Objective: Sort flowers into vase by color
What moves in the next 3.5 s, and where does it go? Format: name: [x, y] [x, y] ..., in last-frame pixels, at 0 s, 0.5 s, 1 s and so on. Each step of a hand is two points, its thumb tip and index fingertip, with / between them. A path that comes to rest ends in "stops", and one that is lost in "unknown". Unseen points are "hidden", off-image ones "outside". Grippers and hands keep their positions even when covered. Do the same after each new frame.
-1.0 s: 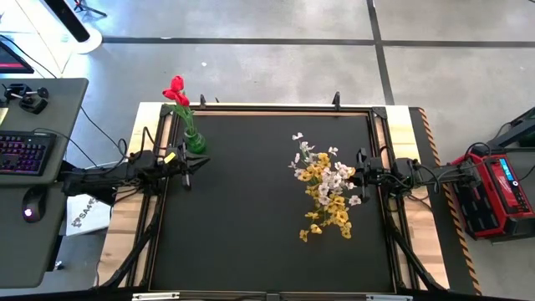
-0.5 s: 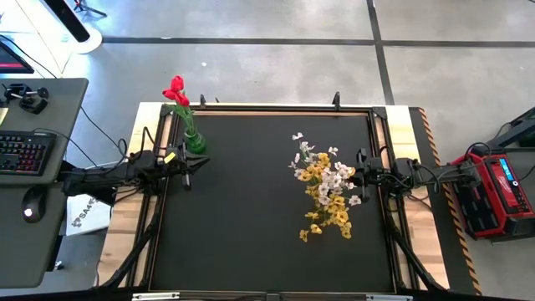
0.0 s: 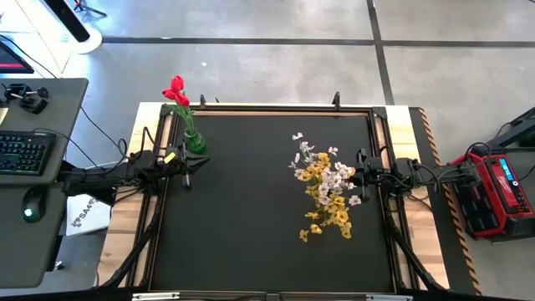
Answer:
human hand: outside outside outside outside outside [16, 219]/[33, 222] [15, 212]/[31, 208] [14, 206]/[30, 195]

